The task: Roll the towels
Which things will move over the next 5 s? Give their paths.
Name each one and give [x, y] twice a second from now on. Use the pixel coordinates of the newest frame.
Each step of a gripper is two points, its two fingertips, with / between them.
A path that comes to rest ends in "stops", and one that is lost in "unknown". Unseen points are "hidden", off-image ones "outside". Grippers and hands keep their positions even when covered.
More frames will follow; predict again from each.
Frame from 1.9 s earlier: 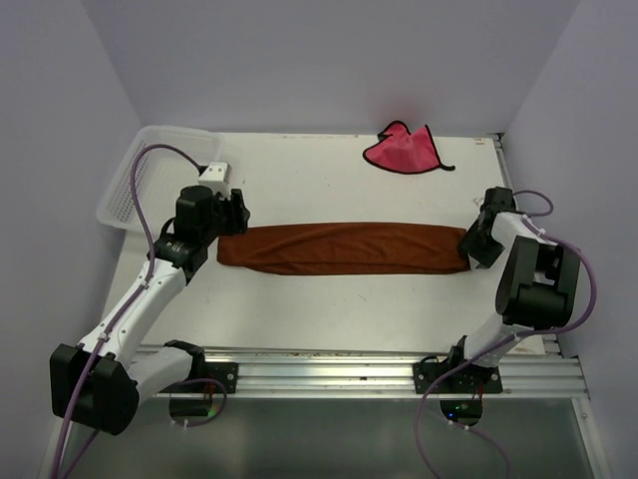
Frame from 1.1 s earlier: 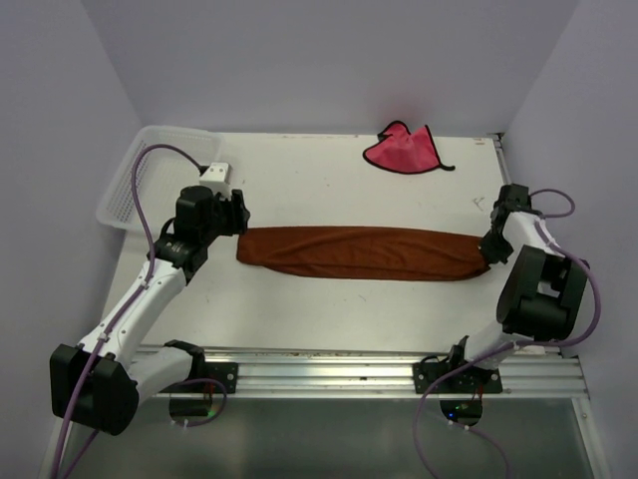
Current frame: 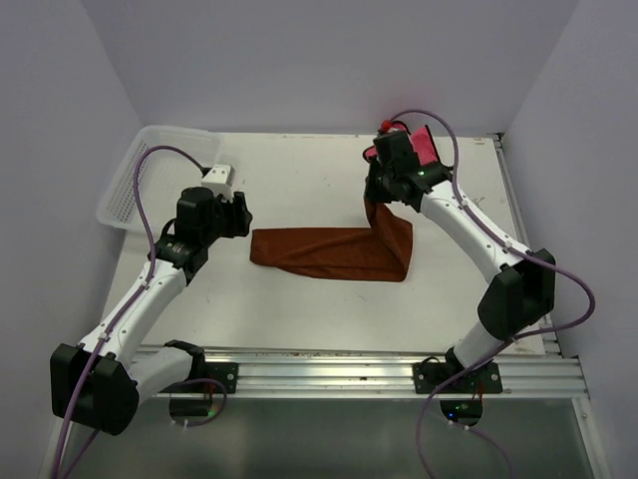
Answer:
brown towel: [341, 251] [321, 249] [314, 250] [312, 251] [311, 251] [309, 251] stops
robot's left gripper: [232, 214]/[251, 216] [232, 214]/[251, 216] [230, 213]/[249, 215] [227, 213]/[246, 214] [213, 207]/[234, 207] [223, 213]/[240, 213] [253, 225]/[256, 225] [255, 236]/[255, 236] [250, 243]/[250, 243] [242, 252]/[247, 251] [257, 180]/[270, 178]
robot's right gripper: [367, 195]/[367, 195] [303, 204]/[303, 204] [274, 213]/[274, 213] [265, 227]/[265, 227] [247, 238]/[260, 237] [329, 218]/[330, 218] [362, 228]/[362, 228] [362, 232]/[362, 232] [358, 213]/[358, 213] [352, 203]/[356, 203] [378, 230]/[387, 234]

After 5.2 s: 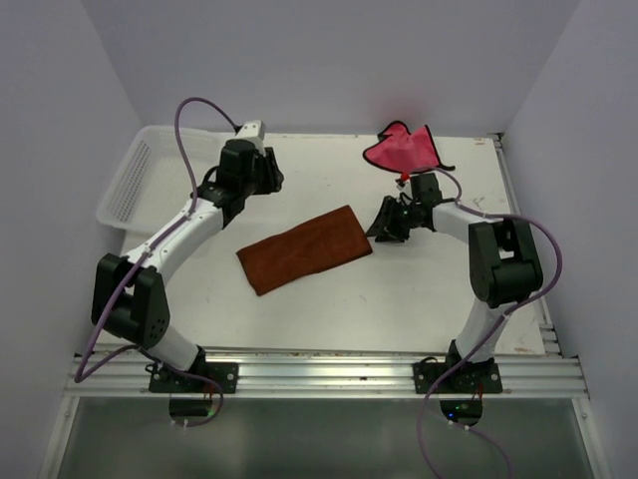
brown towel: [305, 249] [305, 249] [307, 254] [308, 255] [309, 255] [310, 256] [310, 256] [312, 260] [312, 264] [306, 265] [303, 264]
robot's left gripper: [270, 177]/[282, 177] [277, 181]/[289, 181] [303, 177]/[314, 179] [369, 223]/[380, 226] [365, 218]/[377, 221] [359, 220]/[371, 223] [359, 223]/[368, 225] [360, 222]/[364, 223] [362, 219]/[363, 220] [355, 221]/[357, 222] [346, 221]/[347, 221]
robot's right gripper: [367, 235]/[375, 239] [360, 244]/[367, 247] [367, 262]/[368, 262] [371, 268]/[371, 268] [368, 265]/[368, 265] [371, 265]/[371, 265] [372, 265]/[372, 265] [374, 269]/[374, 269] [379, 271]/[379, 271] [374, 272]/[374, 272] [362, 273]/[362, 273]

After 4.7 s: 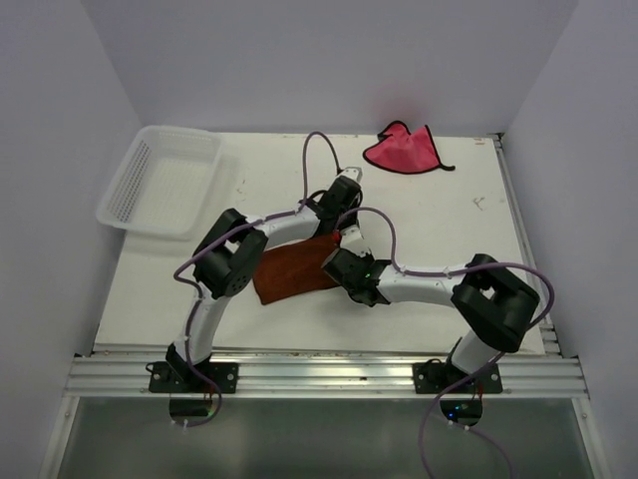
robot's left gripper: [352, 221]/[354, 221] [343, 220]/[344, 220] [337, 220]/[341, 220] [325, 211]/[334, 212] [332, 209]/[338, 209] [349, 230]/[352, 230] [340, 238]/[341, 238] [340, 236]/[342, 236] stops
robot's right gripper: [371, 273]/[371, 273] [356, 274]/[356, 274] [354, 274]/[354, 274] [352, 274]/[352, 274] [352, 274]/[352, 274] [353, 274]/[353, 274] [355, 275]/[355, 275] [357, 290]/[364, 282] [347, 273]/[357, 267] [363, 257]/[373, 255] [352, 262]/[362, 266]

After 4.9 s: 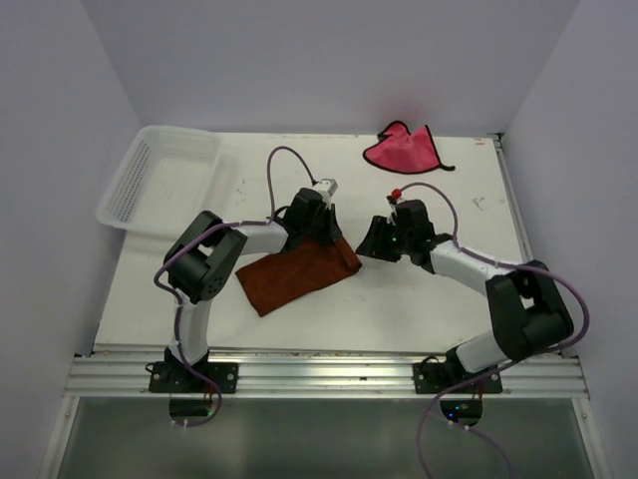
robot's left gripper: [338, 233]/[340, 233] [338, 233]/[340, 233] [337, 233]/[339, 233] [331, 221]/[337, 222] [330, 209]/[338, 210] [329, 226]/[338, 228] [324, 231]/[335, 233] [324, 233]/[335, 236] [315, 220]/[327, 222] [327, 221]/[341, 223] [334, 236]/[349, 238]
robot's right gripper: [356, 252]/[367, 254] [345, 262]/[354, 267] [350, 266]/[351, 267] [348, 272]/[348, 272] [349, 272]/[350, 272] [349, 272]/[349, 272] [348, 275]/[349, 275] [348, 275]/[348, 275] [350, 279]/[350, 278] stops

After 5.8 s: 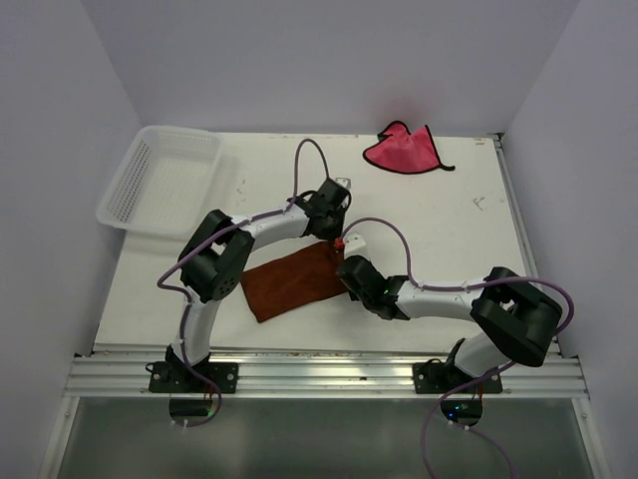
robot's left gripper: [338, 238]/[338, 238] [333, 238]/[334, 238] [336, 232]/[336, 232] [338, 233]/[339, 233] [330, 235]/[331, 235] [328, 235]/[328, 235] [325, 234]/[326, 234] [320, 237]/[321, 237] stops
robot's right gripper: [353, 280]/[354, 280] [348, 281]/[349, 281] [344, 285]/[344, 285] [349, 285]/[349, 284] [344, 283]/[344, 283] [343, 283]/[343, 283] [342, 285]/[344, 281] [345, 297]/[350, 286] [343, 293]/[354, 283] [339, 274]/[351, 270] [340, 259]/[352, 259]

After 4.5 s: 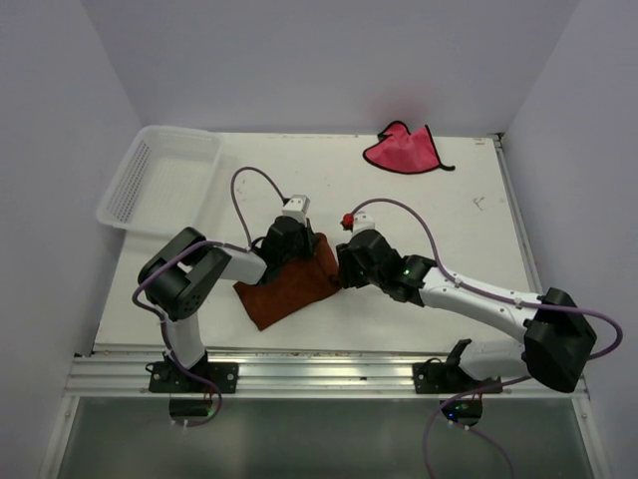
robot's left gripper: [316, 238]/[317, 238] [316, 238]/[317, 238] [315, 238]/[316, 238] [315, 238]/[316, 238] [312, 239]/[313, 239] [309, 239]/[310, 240] [303, 231]/[311, 232] [283, 269]/[288, 269] [292, 285]/[293, 285] [289, 279]/[289, 279] [288, 275]/[288, 275]
robot's right gripper: [339, 274]/[351, 270] [340, 259]/[352, 259] [331, 275]/[343, 276] [329, 281]/[340, 281] [331, 280]/[337, 280] [338, 284]/[338, 284] [343, 284]/[343, 284] [343, 291]/[343, 291] [348, 292]/[348, 292] [344, 299]/[344, 299] [334, 299]/[334, 299]

